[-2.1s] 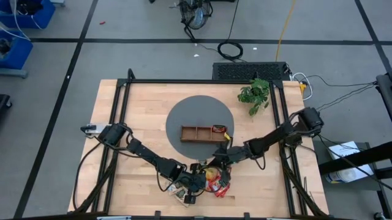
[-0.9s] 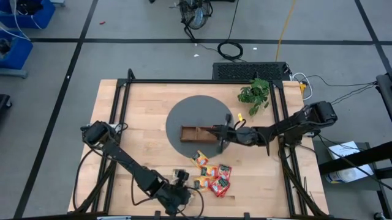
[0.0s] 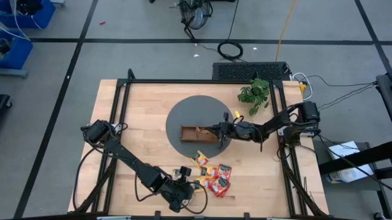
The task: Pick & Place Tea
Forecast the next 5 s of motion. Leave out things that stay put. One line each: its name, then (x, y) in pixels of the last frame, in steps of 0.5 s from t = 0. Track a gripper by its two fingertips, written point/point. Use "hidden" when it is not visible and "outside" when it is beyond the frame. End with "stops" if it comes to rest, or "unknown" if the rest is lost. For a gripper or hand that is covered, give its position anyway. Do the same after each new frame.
beige tea packet: (179, 175) (179, 175) (179, 175) (179, 175) (179, 175) (179, 175) (183, 173) stops
beige tea packet: hidden hidden hidden hidden hidden (178, 183) (181, 181) (184, 180) stops
red tea packet: (217, 185) (217, 185) (217, 185) (217, 185) (217, 185) (216, 184) (213, 179) stops
robot's left gripper: (194, 190)/(194, 192) (194, 190)/(194, 192) (193, 190)/(193, 192) (176, 197)/(176, 199) (166, 191)/(166, 193) (171, 191)/(171, 193) (176, 186)/(176, 187) (179, 181)/(179, 183) (179, 181)/(179, 182) (180, 179)/(180, 180) (183, 175)/(183, 177)
robot's right gripper: (205, 128)/(205, 128) (205, 127)/(206, 127) (205, 128)/(206, 124) (201, 158)/(200, 152) (187, 175)/(186, 171) (184, 180)/(184, 175) (186, 180)/(185, 175) (185, 176)/(185, 172) (190, 174)/(191, 169) stops

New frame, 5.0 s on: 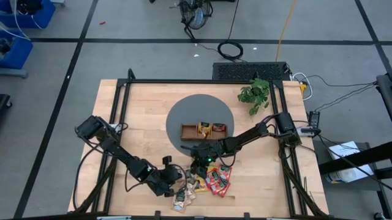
beige tea packet: (189, 186) (190, 185) (192, 183) (198, 186) (198, 186) (198, 186) (198, 186) hidden hidden hidden hidden
beige tea packet: (185, 179) (185, 182) (187, 188) (189, 193) (190, 193) (190, 193) (190, 193) (190, 191) (190, 188) (189, 186) (189, 185)
beige tea packet: (179, 202) (179, 202) (179, 202) (179, 202) (179, 202) (179, 202) hidden hidden (189, 194) (190, 191) (191, 188)
robot's left gripper: (183, 175)/(183, 177) (186, 174)/(186, 176) (178, 184)/(178, 185) (185, 182)/(185, 183) (181, 185)/(181, 187) (179, 213)/(179, 215) (184, 205)/(184, 206) (187, 200)/(186, 202) (188, 197)/(188, 199) stops
robot's right gripper: (189, 172)/(189, 167) (189, 170)/(189, 166) (189, 173)/(189, 168) (189, 172)/(190, 167) (187, 170)/(187, 165) (188, 175)/(188, 170) (191, 185)/(190, 180) (193, 190)/(191, 185) (194, 189)/(193, 184) (193, 188)/(192, 183) (192, 187)/(192, 186)

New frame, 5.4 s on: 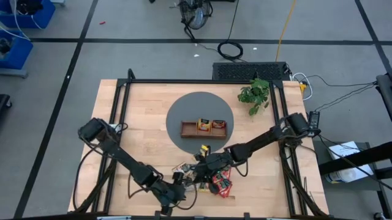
beige tea packet: (195, 175) (194, 174) (194, 173) (194, 173) (194, 173) (194, 173) (194, 173) (194, 172) (193, 170) (194, 153) (192, 130)
beige tea packet: (189, 183) (189, 183) (189, 182) (189, 182) (188, 182) (184, 180) (180, 178) stops
robot's left gripper: (186, 198)/(186, 200) (181, 198)/(181, 200) (183, 188)/(183, 189) (184, 185)/(184, 186) (186, 182)/(186, 183) (179, 179)/(179, 179) (176, 179)/(177, 183) (162, 151)/(165, 158) (169, 152)/(169, 152) (165, 138)/(165, 138) (166, 132)/(166, 132)
robot's right gripper: (192, 183)/(192, 183) (194, 178)/(194, 178) (197, 181)/(197, 181) (196, 181)/(196, 181) (195, 180)/(195, 180) (196, 180)/(196, 180) (196, 179)/(196, 179) (197, 179)/(197, 179) (195, 178)/(195, 178) (191, 156)/(191, 156) (194, 127)/(194, 127)

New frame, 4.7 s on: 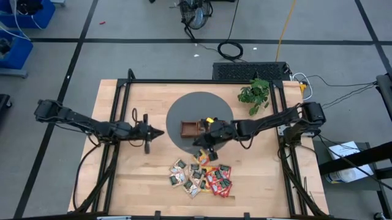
beige tea packet: (195, 142) (190, 122) (188, 120) (188, 122) (188, 122) (189, 122) (189, 124) (189, 125) (189, 125) hidden hidden
robot's left gripper: (165, 132)/(165, 132) (166, 131)/(166, 132) (166, 131)/(166, 132) (166, 131)/(166, 132) (166, 131)/(166, 132) (166, 131)/(166, 132) (165, 131)/(166, 132) (165, 131)/(166, 132) (166, 131)/(166, 133) (179, 130)/(180, 139) (184, 131)/(184, 142)
robot's right gripper: (192, 144)/(192, 144) (193, 117)/(193, 117) (191, 116)/(191, 116) (191, 120)/(191, 120) (193, 118)/(193, 118) (196, 119)/(196, 119) (196, 124)/(196, 124) (198, 123)/(198, 123) (196, 122)/(196, 122) (189, 133)/(189, 133) (191, 134)/(191, 134)

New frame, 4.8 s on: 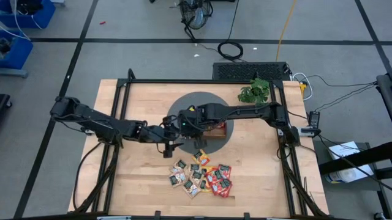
robot's left gripper: (184, 131)/(184, 143) (184, 135)/(184, 136) (184, 135)/(184, 135) (185, 134)/(185, 135) (187, 133)/(187, 133) (187, 133)/(187, 133) (187, 133)/(187, 133) (187, 132)/(187, 135) (179, 148)/(178, 153) (171, 160)/(170, 161) (170, 160)/(170, 160)
robot's right gripper: (191, 134)/(191, 134) (189, 135)/(189, 135) (190, 138)/(189, 135) (189, 139)/(187, 131) (194, 135)/(193, 128) (191, 134)/(191, 126) (189, 133)/(189, 132) (192, 131)/(192, 131) (198, 119)/(198, 119) (192, 123)/(192, 123) (191, 122)/(191, 122)

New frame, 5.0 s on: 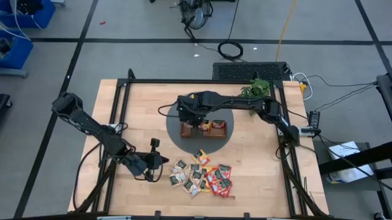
robot's left gripper: (170, 160)/(170, 161) (170, 159)/(170, 160) (171, 155)/(171, 157) (171, 156)/(170, 158) (178, 163)/(178, 165) (194, 172)/(194, 174) (206, 185)/(206, 186) (209, 184)/(209, 185) (210, 182)/(209, 184) (211, 179)/(211, 180) (214, 177)/(213, 178)
robot's right gripper: (191, 122)/(191, 122) (192, 123)/(192, 123) (189, 121)/(189, 119) (200, 115)/(200, 110) (223, 137)/(223, 137) (226, 151)/(226, 151) (221, 168)/(221, 168) (218, 178)/(218, 178) (222, 177)/(221, 173) stops

